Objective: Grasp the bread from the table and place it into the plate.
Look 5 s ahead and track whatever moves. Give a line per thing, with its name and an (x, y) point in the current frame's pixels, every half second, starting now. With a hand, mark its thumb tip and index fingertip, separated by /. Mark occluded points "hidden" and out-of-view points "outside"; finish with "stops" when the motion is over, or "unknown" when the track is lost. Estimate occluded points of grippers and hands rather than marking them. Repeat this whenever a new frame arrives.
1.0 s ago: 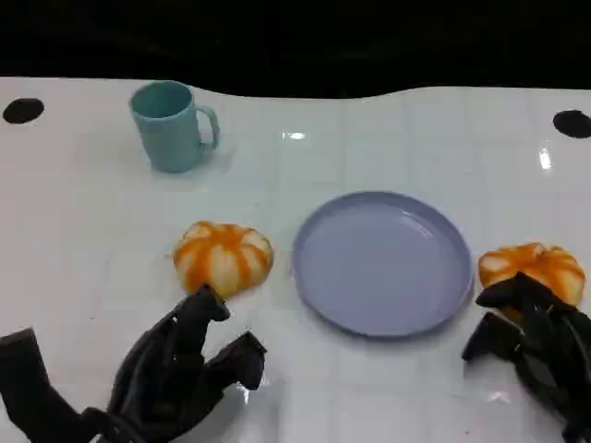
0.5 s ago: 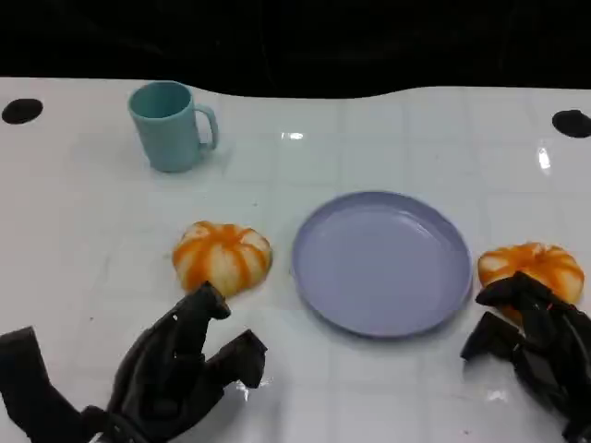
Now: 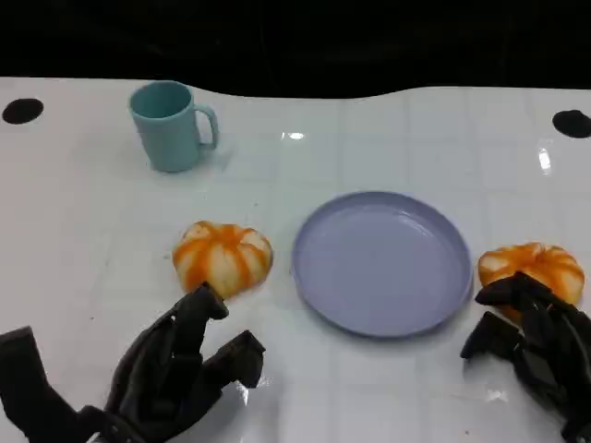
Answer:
orange-striped bread roll: (223, 259) (223, 259) (223, 259) (223, 259) (223, 259) (223, 259) (223, 259) (242, 246) (288, 218) (335, 189) (378, 214)
left robot hand: (250, 384)/(223, 314) (248, 365)/(225, 296) (235, 340)/(237, 241) (222, 321)/(242, 210) (219, 309)/(240, 210) (220, 299)/(236, 219) (221, 290)/(232, 229) (241, 274)/(248, 222) (284, 249)/(293, 194) (327, 224)/(338, 166) (365, 245)/(385, 191)

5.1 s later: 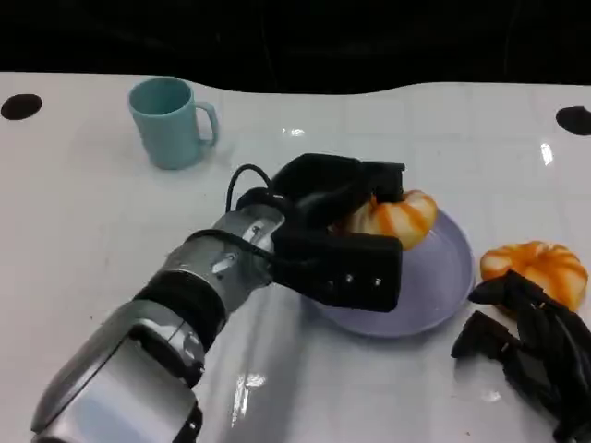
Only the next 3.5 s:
orange-striped bread roll: (387, 221) (381, 226) (374, 287) stops
left robot hand: (372, 251)/(394, 198) (365, 247)/(391, 203) (358, 246)/(383, 188) (372, 230)/(392, 169) (318, 226)/(321, 163) (290, 288)/(261, 223) (263, 353)/(235, 287) (259, 375)/(229, 308)
right robot hand: (455, 355)/(472, 297) (455, 354)/(473, 297) (455, 354)/(472, 297) (456, 355)/(474, 297) (460, 356)/(477, 299) (460, 358)/(475, 300) (459, 361)/(474, 303) (461, 367)/(474, 308)

